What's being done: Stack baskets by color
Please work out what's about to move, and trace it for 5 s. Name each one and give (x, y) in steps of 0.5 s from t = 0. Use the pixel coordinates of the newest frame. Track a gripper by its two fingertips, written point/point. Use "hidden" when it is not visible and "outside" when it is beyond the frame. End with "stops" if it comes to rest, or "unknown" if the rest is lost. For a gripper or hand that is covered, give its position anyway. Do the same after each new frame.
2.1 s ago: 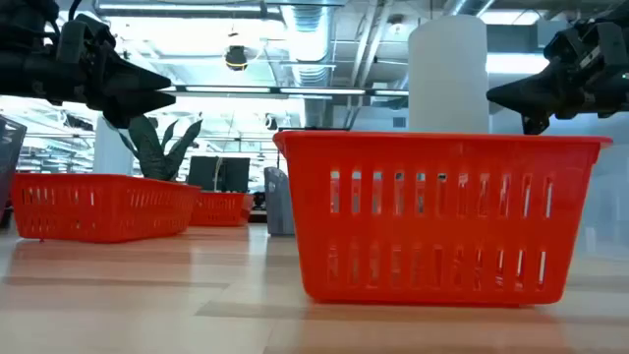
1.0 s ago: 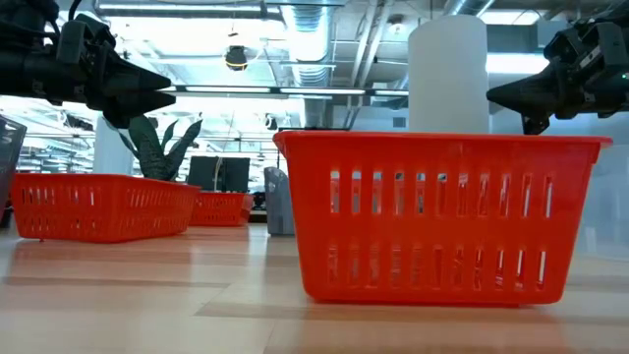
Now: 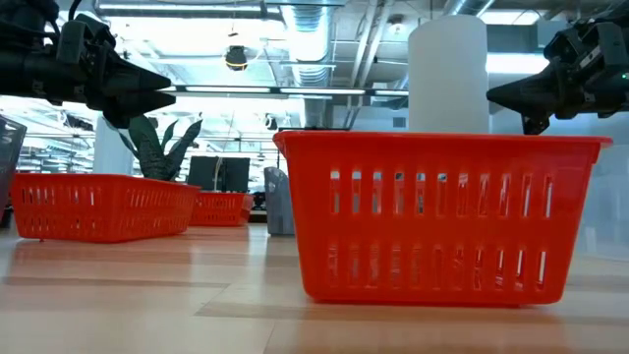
clear plastic basket: (604, 199) (604, 199) (604, 199) (604, 199) (604, 199) (604, 199) (604, 199) (518, 160) (374, 95) (320, 103) (324, 138)
robot's left gripper: (175, 101)/(170, 87) (175, 105)/(172, 83) (175, 85)/(167, 62) (190, 56)/(182, 41) (208, 71)/(201, 62) (208, 69)/(201, 60) (208, 69)/(201, 59) (208, 69)/(201, 59) (208, 70)/(201, 59) (206, 78)/(200, 66) (206, 79)/(199, 67)
robot's right gripper: (488, 97)/(487, 99) (487, 91)/(486, 93) (484, 46)/(480, 54) (486, 77)/(495, 95) outside outside outside (501, 58)/(501, 58) (355, 30)/(355, 30) (325, 100)/(325, 101) (334, 137)/(334, 137)

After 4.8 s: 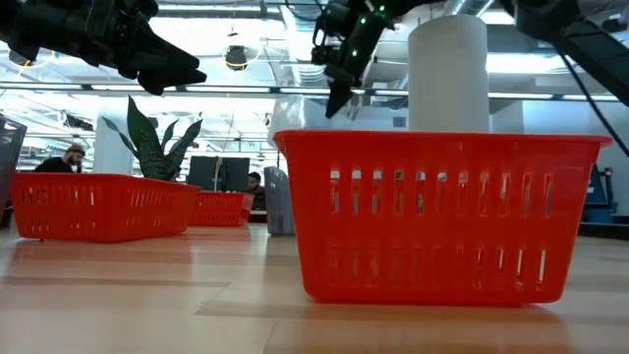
clear plastic basket: hidden hidden hidden hidden hidden hidden hidden hidden (617, 113) (513, 39) (458, 73)
robot's left gripper: (206, 79)/(199, 66) (206, 78)/(199, 67) (205, 82)/(198, 70) (204, 84)/(197, 73) (205, 79)/(198, 68) (203, 73)/(190, 62) (205, 69)/(192, 55) (206, 63)/(195, 45) (207, 60)/(196, 41) (209, 54)/(198, 33) (208, 56)/(197, 36)
robot's right gripper: (327, 118)/(327, 118) (341, 141)/(341, 141) (344, 162)/(344, 162) (342, 158)/(340, 156) (357, 66)/(358, 78) outside/(486, 26) outside outside outside (458, 12)/(458, 12) (350, 45)/(350, 45)

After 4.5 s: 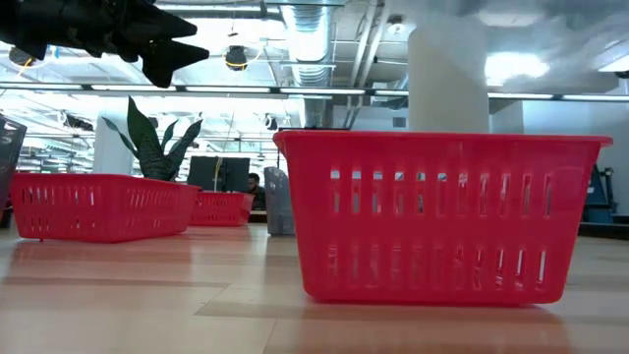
clear plastic basket: (513, 39) (458, 73) (404, 107) (349, 141) hidden hidden hidden hidden hidden hidden hidden
robot's left gripper: (209, 54)/(198, 33) (208, 56)/(197, 36) (206, 60)/(194, 40) (206, 61)/(193, 43) (205, 63)/(192, 44) (204, 67)/(191, 48) (204, 67)/(191, 48) (200, 86)/(188, 70) (181, 142)/(174, 133) (188, 175)/(171, 173) (176, 217)/(158, 219)
robot's right gripper: (458, 12)/(458, 12) (350, 45)/(350, 45) (330, 105)/(330, 105) (346, 138)/(346, 138) (351, 142)/(351, 142) (352, 164)/(352, 164) (348, 161)/(346, 162) (347, 118)/(345, 121) (375, 49)/(375, 63) (475, 7)/(467, 25) (555, 74)/(542, 83)

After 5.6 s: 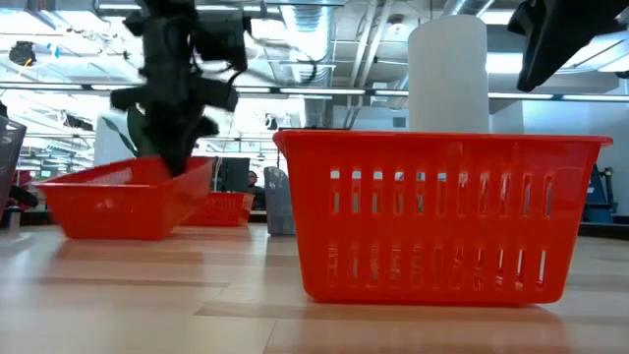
red slotted basket: (129, 200) (208, 143) (239, 122) (228, 144) (221, 164) (215, 183) (213, 201) stops
robot's left gripper: (183, 180)/(182, 180) (235, 109)/(235, 109) (212, 122)/(212, 122) (195, 138)/(195, 138) (187, 162)/(187, 162) (185, 171)/(186, 171) (180, 171)/(192, 172) (194, 147)/(207, 144) (267, 93)/(268, 74) (366, 123)/(366, 106) (384, 163)/(387, 160)
robot's right gripper: (537, 87)/(526, 93) (526, 84)/(516, 89) (512, 89)/(500, 92) (533, 91)/(515, 94) (574, 89)/(549, 93) (557, 94)/(535, 97) (555, 96)/(533, 99) (558, 89)/(535, 95) (595, 77)/(570, 88) outside/(627, 62) outside

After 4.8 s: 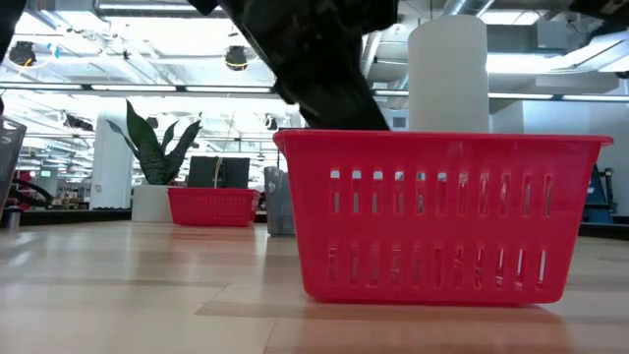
red slotted basket: (439, 216) (439, 216) (434, 215) (441, 220) (381, 28) (296, 90) (227, 148) (222, 171) (219, 177) (216, 189) (215, 192)
robot's left gripper: (389, 158)/(391, 151) (377, 202)/(381, 203) (368, 209)/(369, 209) (376, 184)/(376, 184) (338, 57)/(338, 57) (214, 93)/(215, 93) (197, 144)/(197, 144) (189, 163)/(189, 163) (189, 163)/(192, 163) (182, 164)/(199, 163) (183, 157)/(201, 156)
robot's right gripper: outside outside outside outside outside (602, 40)/(566, 56) (596, 41)/(560, 55) (600, 47)/(564, 59) (601, 46)/(565, 59) (600, 45)/(564, 58) (607, 47)/(569, 61)

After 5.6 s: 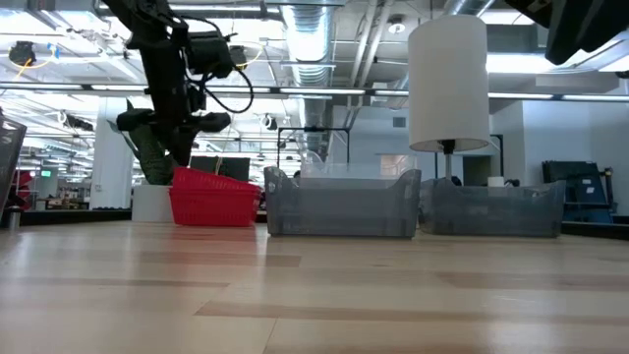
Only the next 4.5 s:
gray translucent basket: (4, 167) (4, 167) (4, 167) (4, 167) (4, 167) (52, 151) (173, 111) (294, 70) (329, 109) (320, 159)
gray translucent basket: (342, 205) (342, 205) (342, 205) (342, 205) (342, 205) (342, 205) (342, 205) (342, 205) (342, 205) (320, 206)
robot's left gripper: (185, 166)/(185, 166) (209, 154)/(209, 154) (195, 95)/(195, 95) outside outside outside (137, 53)/(137, 53) (316, 50)/(316, 50) (337, 110)/(337, 110) (324, 159)/(324, 159)
robot's right gripper: (588, 53)/(555, 66) (600, 57)/(564, 70) (534, 77)/(511, 86) (511, 74)/(492, 85) (511, 75)/(492, 86) (514, 78)/(495, 88) (562, 72)/(534, 83) (575, 81)/(550, 94) (527, 82)/(513, 92) (529, 90)/(515, 99)

